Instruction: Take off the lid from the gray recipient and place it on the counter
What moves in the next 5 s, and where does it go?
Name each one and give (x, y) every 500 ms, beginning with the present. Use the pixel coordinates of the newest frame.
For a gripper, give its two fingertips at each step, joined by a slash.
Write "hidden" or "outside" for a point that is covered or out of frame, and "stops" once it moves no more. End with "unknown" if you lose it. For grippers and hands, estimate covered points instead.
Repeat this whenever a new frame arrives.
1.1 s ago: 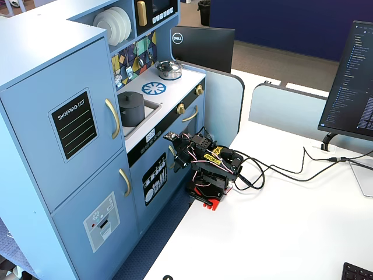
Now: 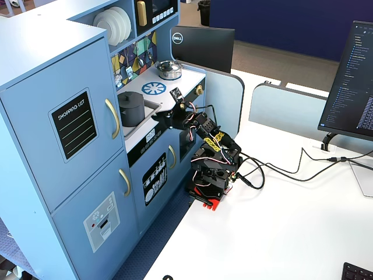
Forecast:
gray round lid: (130, 99) (130, 99) (130, 99) (130, 99) (131, 95) (142, 88) (166, 89) (166, 93) stops
black robot gripper: (152, 117)/(153, 116) (141, 111)/(146, 108) (131, 106)/(138, 100) (122, 101)/(130, 94) (123, 94)/(126, 91) (136, 86)/(138, 84) (161, 87)/(164, 85) (159, 92)/(164, 90) (154, 94)/(165, 90) (157, 104)/(165, 100) (161, 148)/(164, 147)

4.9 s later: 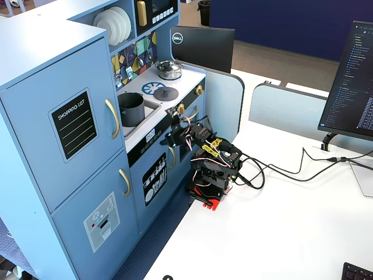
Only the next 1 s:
black robot gripper: (160, 143)/(162, 142) (168, 165)/(170, 165) (173, 171)/(175, 171)

